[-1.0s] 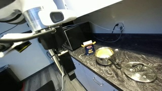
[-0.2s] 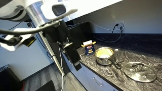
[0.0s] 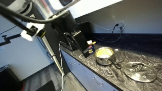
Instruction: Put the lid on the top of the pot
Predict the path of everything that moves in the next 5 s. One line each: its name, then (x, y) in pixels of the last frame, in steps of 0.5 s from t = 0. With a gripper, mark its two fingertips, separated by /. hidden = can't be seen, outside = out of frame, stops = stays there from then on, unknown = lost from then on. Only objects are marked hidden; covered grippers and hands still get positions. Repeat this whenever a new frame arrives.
glass lid with black handle: (140, 72) (140, 72) (140, 72) (140, 72) (140, 72) (140, 72) (140, 72) (140, 72) (141, 73) (142, 71) (141, 62)
gripper: (88, 55)/(79, 49) (116, 38)/(102, 34) (132, 42)/(117, 38) (134, 46)/(119, 41) (141, 57)/(127, 50) (148, 63)/(134, 55) (149, 67)/(136, 58) (143, 70)/(134, 62) (139, 67)/(136, 64) (138, 65)/(136, 64) (139, 54)/(137, 53)

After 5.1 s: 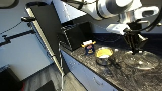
glass lid with black handle: (141, 60) (121, 55) (107, 52) (102, 50) (103, 50) (104, 50) (104, 51) stops
gripper: (137, 52)/(135, 51) (119, 47)/(118, 46) (104, 46)/(103, 46) (99, 45)/(98, 45) (101, 44)/(100, 44) (103, 45)/(102, 45) (103, 46)/(101, 46) (103, 47)/(101, 47) (104, 47)/(100, 47) (107, 43)/(99, 43) (107, 34)/(97, 36)

